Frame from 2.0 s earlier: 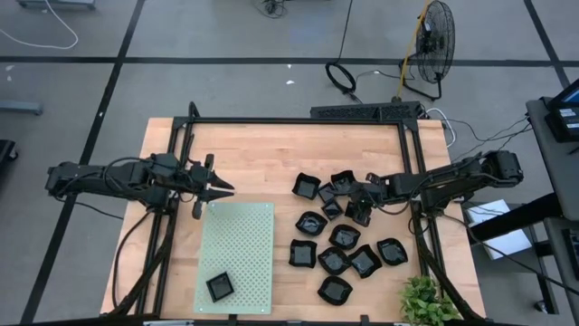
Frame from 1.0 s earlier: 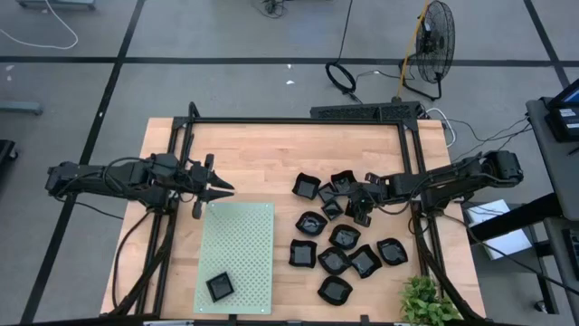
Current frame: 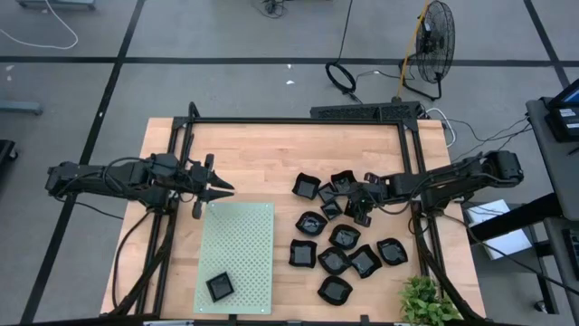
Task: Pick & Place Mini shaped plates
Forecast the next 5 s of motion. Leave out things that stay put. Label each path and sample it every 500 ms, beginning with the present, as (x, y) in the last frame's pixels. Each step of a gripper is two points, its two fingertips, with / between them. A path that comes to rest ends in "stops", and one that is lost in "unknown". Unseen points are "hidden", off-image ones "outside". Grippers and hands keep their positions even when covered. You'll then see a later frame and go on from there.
small black square plate: (353, 209) (351, 209) (347, 207) (339, 204) (325, 202) (307, 201) (289, 200) (278, 185) (277, 178) (277, 176) (256, 205)
robot's left gripper: (235, 189)/(234, 193) (235, 189)/(234, 193) (235, 188)/(234, 193) (235, 188)/(234, 193) (235, 188)/(234, 193) (235, 188)/(234, 193) (237, 184)/(236, 189) (258, 184)/(258, 190) (267, 171)/(270, 184) (269, 171)/(271, 180) (268, 173)/(268, 174)
robot's right gripper: (354, 203)/(354, 203) (352, 202)/(352, 201) (348, 201)/(348, 200) (340, 198)/(340, 198) (324, 192)/(324, 192) (309, 195)/(309, 195) (296, 193)/(296, 192) (286, 181)/(286, 181) (287, 175)/(287, 175) (287, 175)/(287, 175) (285, 183)/(285, 181)

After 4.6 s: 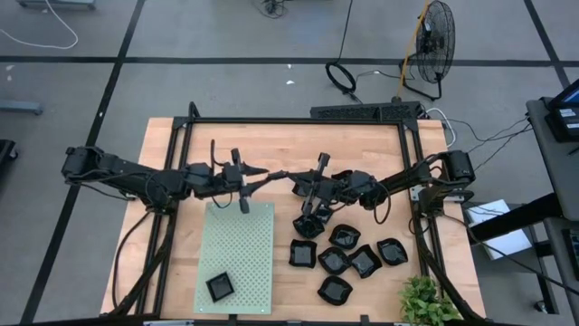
small black square plate: (277, 176) (251, 213) (225, 250) (206, 281) (216, 284) (218, 285) stops
robot's left gripper: (269, 171)/(270, 179) (266, 174)/(266, 175) (244, 208)/(244, 208) (211, 270)/(211, 270) (220, 275)/(220, 275) (217, 268)/(215, 274) (219, 248)/(216, 255) (228, 223)/(225, 229) (227, 196)/(225, 202) (232, 187)/(231, 193) (234, 189)/(234, 195)
robot's right gripper: (287, 175)/(287, 175) (284, 187)/(285, 183) (283, 206)/(284, 194) (283, 204)/(284, 193) (283, 204)/(284, 193) (283, 204)/(284, 193) (286, 192)/(289, 182) (310, 191)/(314, 182) (324, 205)/(326, 196) (329, 206)/(333, 198) (330, 210)/(333, 203)

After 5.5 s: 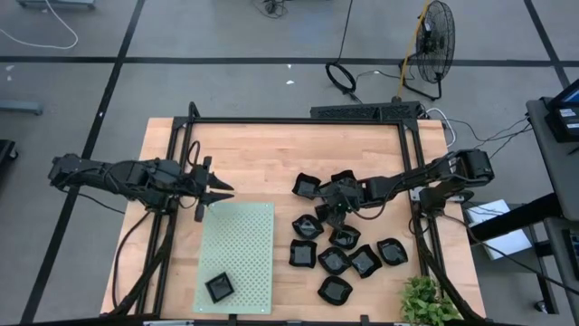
small black square plate: (324, 213) (324, 213) (328, 214) (328, 214) (306, 201) (291, 193) (285, 190) (285, 190) (285, 189) (273, 195) (256, 205)
robot's left gripper: (234, 189)/(234, 195) (234, 189)/(234, 195) (234, 189)/(234, 195) (234, 189)/(234, 195) (237, 190)/(237, 196) (256, 186)/(256, 193) (272, 180)/(275, 194) (279, 181)/(281, 192) (279, 182)/(281, 187) (280, 184)/(280, 184) (262, 183)/(262, 183)
robot's right gripper: (328, 211)/(332, 204) (329, 211)/(333, 204) (331, 209)/(331, 208) (328, 207)/(328, 207) (306, 194)/(306, 194) (290, 184)/(290, 184) (290, 184)/(290, 184) (290, 184)/(290, 184) (290, 184)/(290, 184) (290, 184)/(290, 184) (289, 194)/(290, 184)

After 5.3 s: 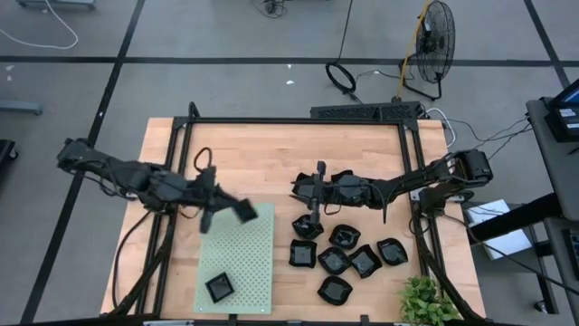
small black square plate: (245, 211) (224, 262) (220, 281) (220, 284) (219, 285) (219, 287) (219, 290) stops
robot's left gripper: (240, 204)/(240, 204) (220, 256)/(220, 256) (219, 274)/(219, 274) (216, 276)/(217, 278) (217, 275)/(217, 282) (218, 278)/(216, 287) (218, 282)/(215, 291) (218, 281)/(216, 290) (223, 277)/(220, 286) (219, 284)/(216, 292) (218, 283)/(215, 292)

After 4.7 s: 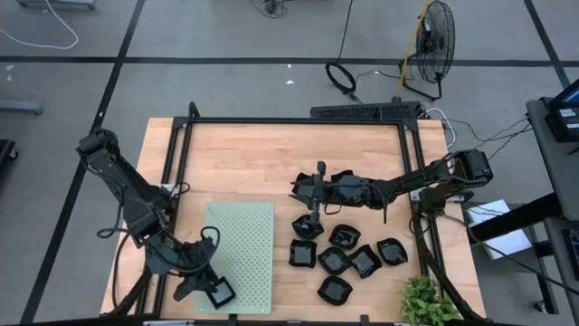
robot's left gripper: (219, 284)/(216, 292) (216, 280)/(213, 288) (208, 265)/(201, 275) (211, 222)/(206, 232) (208, 184)/(206, 194) (213, 180)/(213, 190) (218, 183)/(217, 194) stops
robot's right gripper: (289, 194)/(290, 184) (289, 194)/(290, 184) (289, 194)/(290, 184) (289, 194)/(291, 184) (295, 190)/(298, 181) (323, 200)/(324, 192) (325, 200)/(326, 192) (331, 191)/(335, 185) stops

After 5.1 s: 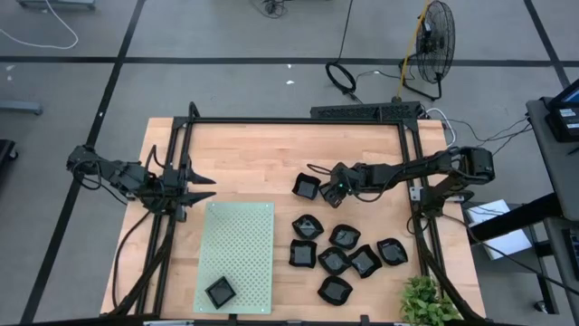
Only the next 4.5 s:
small black square plate: (327, 193) (327, 193) (328, 192) (329, 192) (329, 191) (329, 188) (324, 181) (312, 178) (296, 184) (292, 181)
robot's left gripper: (218, 183)/(217, 194) (218, 183)/(217, 194) (218, 183)/(217, 194) (218, 183)/(217, 194) (218, 183)/(217, 194) (218, 183)/(217, 194) (218, 183)/(217, 194) (218, 183)/(217, 194) (217, 183)/(217, 193) (229, 181)/(229, 191)
robot's right gripper: (331, 188)/(336, 183) (331, 189)/(336, 184) (330, 190)/(336, 184) (331, 189)/(335, 185) (332, 187)/(332, 187) (331, 184)/(331, 184) (330, 176)/(330, 176) (314, 165)/(314, 165) (297, 178)/(297, 178) (298, 176)/(298, 176)

